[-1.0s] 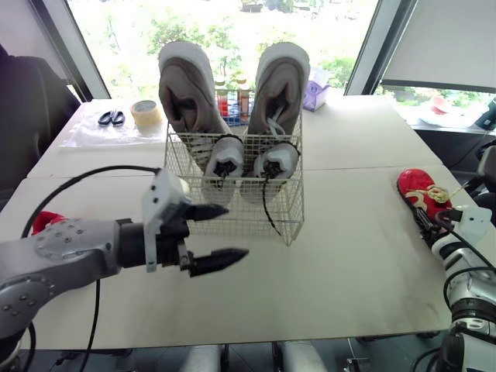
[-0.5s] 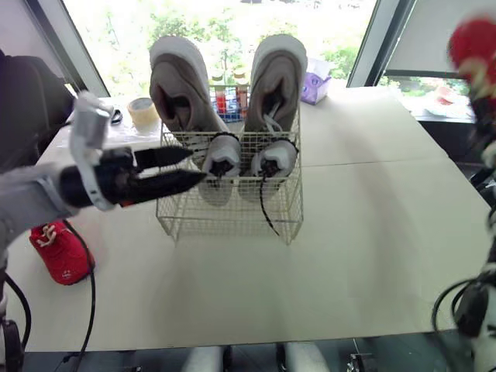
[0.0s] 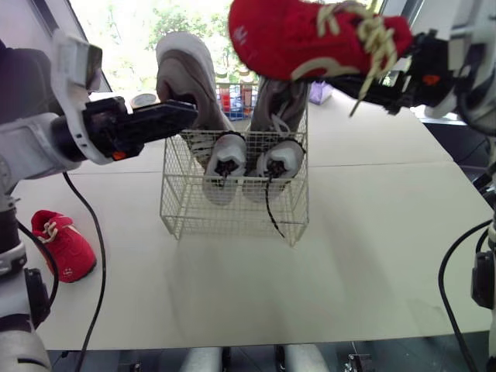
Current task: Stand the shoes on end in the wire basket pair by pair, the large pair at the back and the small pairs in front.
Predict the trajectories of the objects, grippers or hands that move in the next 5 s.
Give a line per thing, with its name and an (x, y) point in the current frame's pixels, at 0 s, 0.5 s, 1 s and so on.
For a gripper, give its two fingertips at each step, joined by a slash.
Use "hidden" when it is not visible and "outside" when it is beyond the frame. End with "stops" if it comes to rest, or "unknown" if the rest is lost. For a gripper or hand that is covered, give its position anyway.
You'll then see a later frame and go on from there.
small red shoe with cream laces: (318, 39) (276, 76) (254, 87) (212, 22) (246, 31) (250, 36) (278, 106) (267, 165) (274, 191) (272, 194) (246, 198)
left gripper: (192, 108)/(198, 114) (196, 100)/(204, 100) (196, 93)/(206, 90) (184, 31)/(191, 20) (216, 61)/(225, 50) (217, 67)/(226, 57) (201, 150)/(213, 168) (183, 191)/(195, 219) (181, 191)/(195, 217) (182, 186)/(196, 210) (179, 184)/(194, 208)
right gripper: (329, 48)/(316, 77) (307, 65)/(294, 111) (307, 65)/(285, 135) (297, 39)/(294, 33) (285, 12)/(284, 0) (283, 16)/(282, 0) (290, 86)/(284, 95) (272, 146)/(264, 167) (275, 170)/(270, 193) (277, 170)/(271, 208) (281, 171)/(281, 210)

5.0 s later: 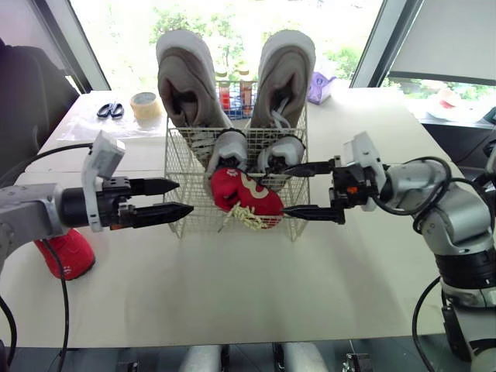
small red shoe with cream laces: (246, 198) (246, 198) (248, 198) (247, 198) (246, 198) (249, 198) (251, 198) (255, 198) (258, 199) stops
small red shoe with cream laces: (62, 244) (62, 244) (62, 244) (62, 244) (62, 244) (51, 179) (128, 128) (158, 145) (180, 155) (192, 156) (198, 161)
left gripper: (179, 184)/(194, 208) (178, 188)/(191, 212) (51, 159)/(57, 161) (36, 225)/(42, 228) (51, 229)/(55, 239) (36, 174)/(41, 184) (109, 126)/(117, 135) (141, 140)/(149, 149) (165, 149)/(172, 158) (176, 149)/(183, 159) (180, 158)/(189, 168)
right gripper: (281, 171)/(281, 210) (277, 167)/(276, 209) (291, 145)/(301, 189) (277, 161)/(297, 211) (278, 161)/(294, 210) (285, 153)/(292, 195) (284, 122)/(290, 154) (286, 182)/(298, 217) (285, 217)/(299, 253) (278, 215)/(290, 250) (277, 212)/(284, 246)

